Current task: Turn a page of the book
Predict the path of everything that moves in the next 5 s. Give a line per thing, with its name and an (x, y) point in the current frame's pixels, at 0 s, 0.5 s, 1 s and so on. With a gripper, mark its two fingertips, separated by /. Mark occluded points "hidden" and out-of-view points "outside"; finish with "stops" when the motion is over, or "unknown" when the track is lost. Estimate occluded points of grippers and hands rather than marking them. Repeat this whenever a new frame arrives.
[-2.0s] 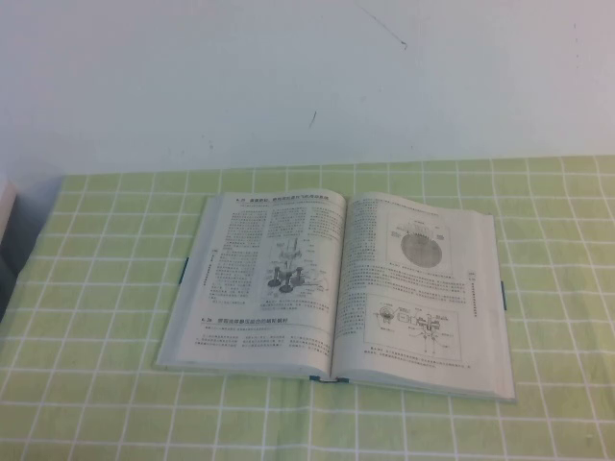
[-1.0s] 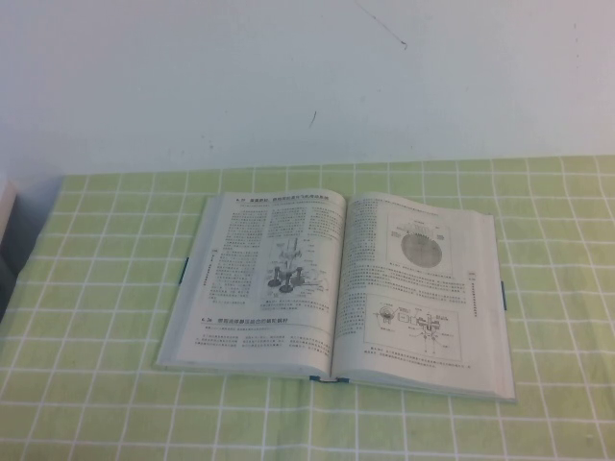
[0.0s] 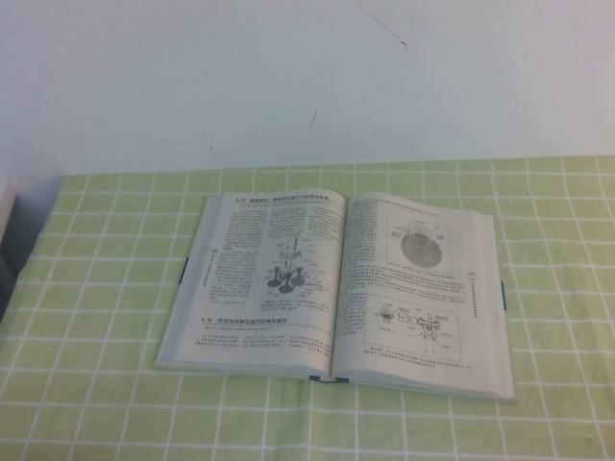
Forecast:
robot's left gripper: outside outside outside outside outside outside outside outside outside (45, 334)/(45, 333) (145, 281)/(145, 281)
robot's right gripper: outside outside outside outside outside outside outside outside outside outside (613, 320)/(613, 320)

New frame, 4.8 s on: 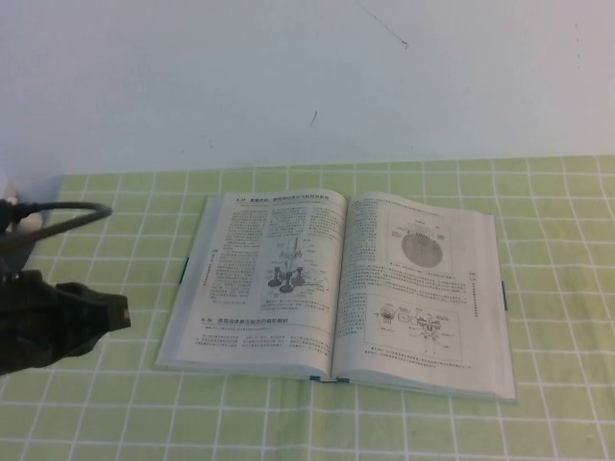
robot's left gripper: (120, 303)/(120, 303) (190, 284)/(190, 284) (200, 276)/(200, 276) (227, 274)/(227, 274) (216, 283)/(216, 283) (216, 291)/(216, 291) stops
robot's right gripper: outside (562, 319)/(562, 319) (467, 294)/(483, 287) (465, 294)/(488, 290) (458, 303)/(481, 304) (448, 301)/(471, 304) (447, 297)/(469, 298) (453, 291)/(476, 291) (463, 298)/(486, 299) (448, 302)/(469, 305) (425, 291)/(442, 296)

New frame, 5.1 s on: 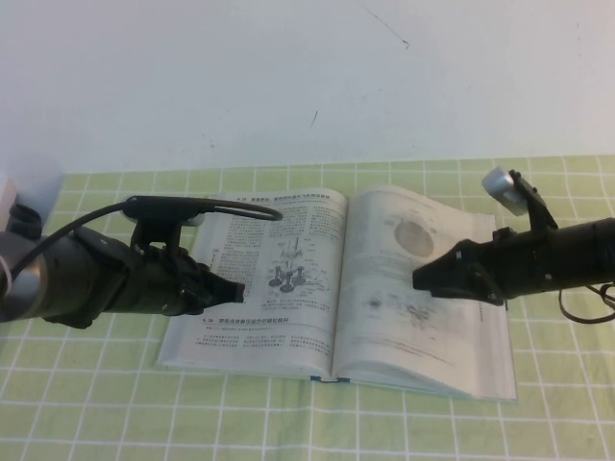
printed book page: (408, 284) (417, 290) (416, 290) (403, 281) (390, 267) (399, 259) (404, 255) stops
robot's left gripper: (218, 292)/(218, 292) (219, 292)/(219, 292) (221, 293)/(221, 293) (222, 294)/(222, 294) (222, 294)/(222, 294) (223, 294)/(224, 294) (236, 300)/(236, 300) (325, 269)/(325, 269) (402, 311)/(402, 312) (406, 383)/(406, 383) (434, 386)/(434, 386)
robot's right gripper: (415, 279)/(431, 286) (447, 284)/(462, 288) (468, 315)/(487, 318) (442, 303)/(459, 308) (415, 296)/(427, 305) (406, 266)/(413, 278) (408, 248)/(415, 258) (408, 246)/(414, 260) (409, 241)/(414, 255) stops

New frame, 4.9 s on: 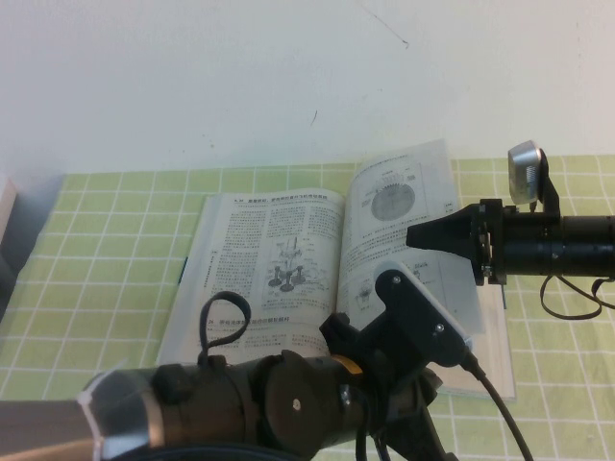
printed book page: (406, 252) (400, 252) (393, 253) (391, 251) (387, 249) (383, 244) (381, 242) (378, 241) (355, 245) (274, 264) (266, 271)
robot's left gripper: (438, 384)/(438, 384) (421, 372)/(421, 372) (419, 369)/(419, 369) (409, 339)/(409, 340) (403, 322)/(403, 322) (376, 317)/(377, 317) (374, 313)/(374, 313) (371, 311)/(371, 311) (359, 296)/(359, 296) (309, 297)/(309, 297) (307, 314)/(307, 314)
robot's right gripper: (409, 240)/(414, 255) (410, 231)/(415, 247) (402, 229)/(408, 244) (396, 233)/(401, 248) (396, 232)/(401, 248) (398, 220)/(404, 235) (425, 271)/(433, 271) (463, 304)/(463, 304) (467, 332)/(468, 332) (479, 338)/(479, 338) (489, 344)/(489, 344)

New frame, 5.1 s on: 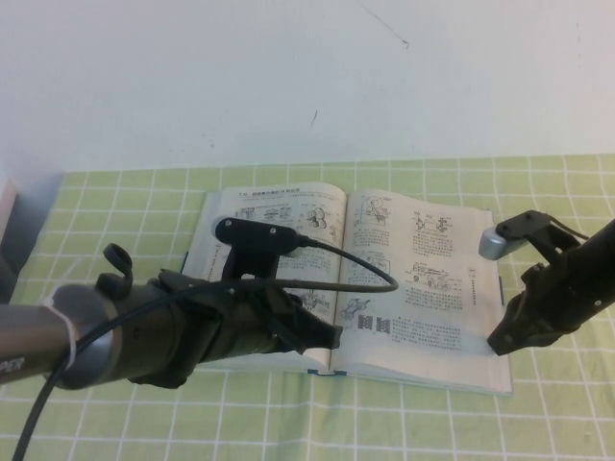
robot's left gripper: (308, 316)/(308, 316) (331, 248)/(331, 248) (198, 106)/(199, 106) (94, 244)/(94, 244) (94, 260)/(95, 260) (97, 270)/(97, 270) outside outside outside outside outside
robot's right gripper: (490, 339)/(490, 339) (576, 209)/(576, 209) outside outside outside stops

